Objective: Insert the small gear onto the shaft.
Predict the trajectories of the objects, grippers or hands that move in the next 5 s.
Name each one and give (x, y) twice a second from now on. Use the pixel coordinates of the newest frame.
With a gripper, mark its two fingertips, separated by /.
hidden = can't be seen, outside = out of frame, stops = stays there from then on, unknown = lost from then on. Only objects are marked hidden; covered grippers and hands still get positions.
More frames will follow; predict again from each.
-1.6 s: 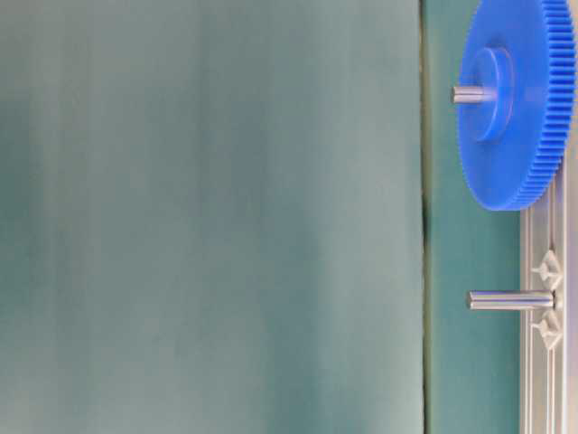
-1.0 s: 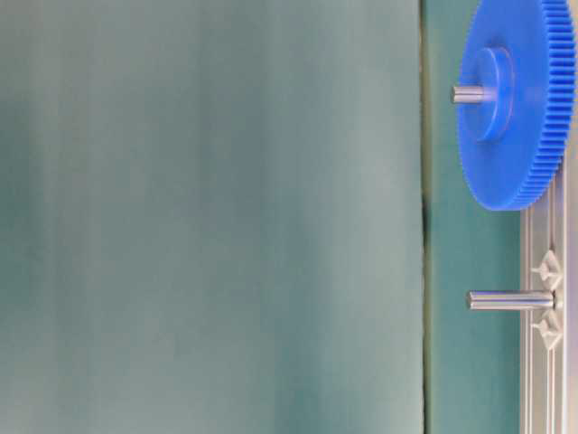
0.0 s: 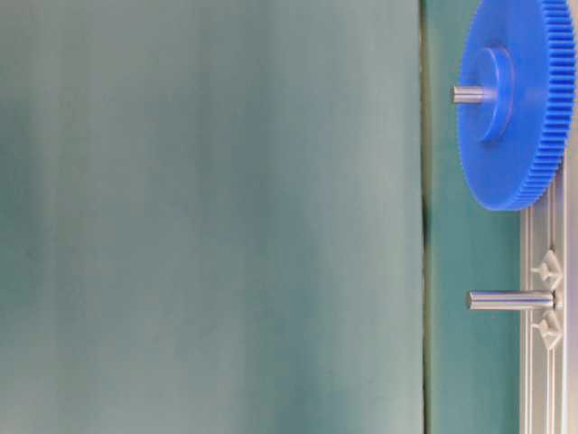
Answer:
black robot gripper: outside outside (515, 398)/(503, 383) (576, 362)/(571, 348) (576, 344)/(576, 331) (576, 344)/(576, 329) (576, 344)/(576, 327) (576, 350)/(576, 315) (576, 336)/(576, 313) (576, 323)/(576, 305) (576, 320)/(576, 302)

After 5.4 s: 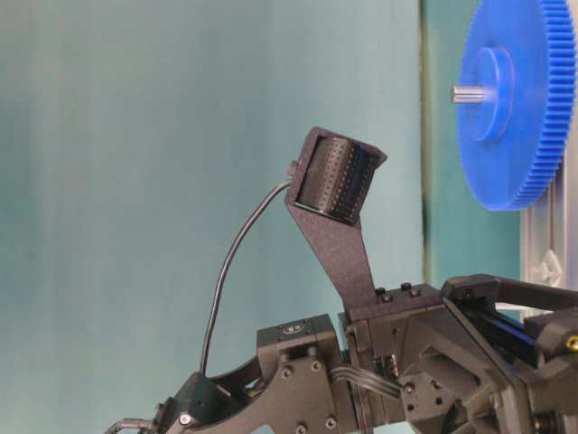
small blue gear: hidden hidden hidden hidden hidden (558, 318) (515, 315) (472, 311) (445, 302) (433, 299) (430, 297)
black robot gripper: (576, 318)/(576, 302) (576, 318)/(576, 302) (576, 317)/(576, 302) (576, 316)/(576, 303) (576, 327)/(567, 307) (559, 334)/(532, 307) (513, 325)/(485, 302) (467, 315)/(438, 297) (440, 304)/(415, 291) (429, 301)/(406, 289) (426, 298)/(403, 288)

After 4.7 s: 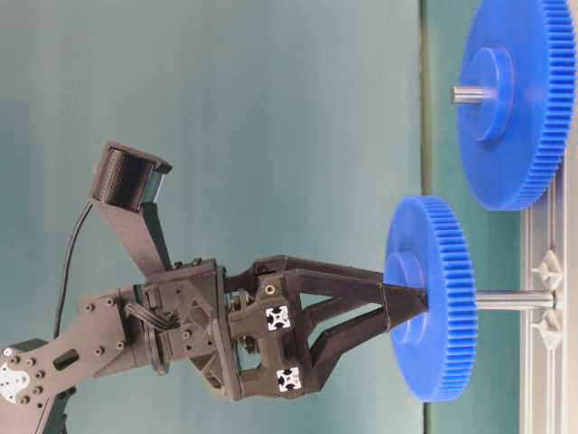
small blue gear: (431, 298) (430, 296) (438, 295) (452, 293) (462, 297) (467, 305) (470, 303) (470, 303) (470, 303) (471, 303) (476, 303)
black robot gripper: (426, 300)/(404, 288) (426, 298)/(403, 287) (433, 295)/(410, 285) (447, 293)/(424, 283) (459, 297)/(433, 287) (465, 306)/(436, 294) (469, 305)/(438, 292) (469, 305)/(438, 292) (467, 307)/(436, 293) (465, 309)/(434, 294) (459, 311)/(428, 294)

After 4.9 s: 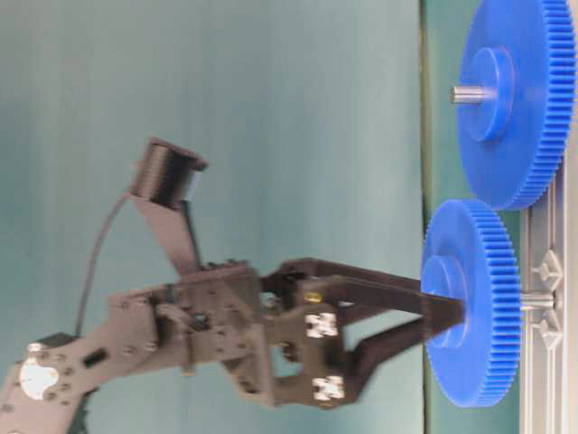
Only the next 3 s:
small blue gear: (471, 303) (491, 303) (511, 302) (531, 302) stops
black robot gripper: (462, 311)/(432, 295) (444, 310)/(413, 293) (425, 310)/(395, 291) (406, 309)/(377, 289) (365, 313)/(342, 293) (325, 316)/(307, 297) (284, 320)/(272, 301)

